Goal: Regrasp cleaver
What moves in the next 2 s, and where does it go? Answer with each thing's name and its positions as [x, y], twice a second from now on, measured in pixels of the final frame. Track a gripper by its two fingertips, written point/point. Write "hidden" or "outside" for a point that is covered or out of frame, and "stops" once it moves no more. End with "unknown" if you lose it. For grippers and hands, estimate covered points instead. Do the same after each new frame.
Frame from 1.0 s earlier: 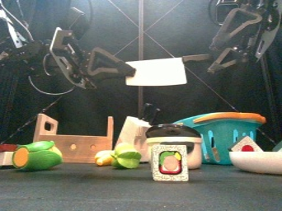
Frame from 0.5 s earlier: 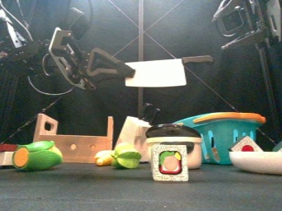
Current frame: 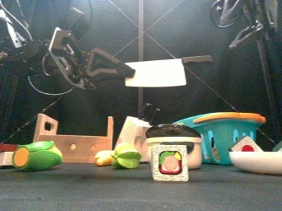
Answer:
right gripper: [220, 24]/[230, 47] [214, 34]/[208, 54] [209, 44]/[199, 63] [205, 52]/[196, 66] [200, 59]/[195, 65]

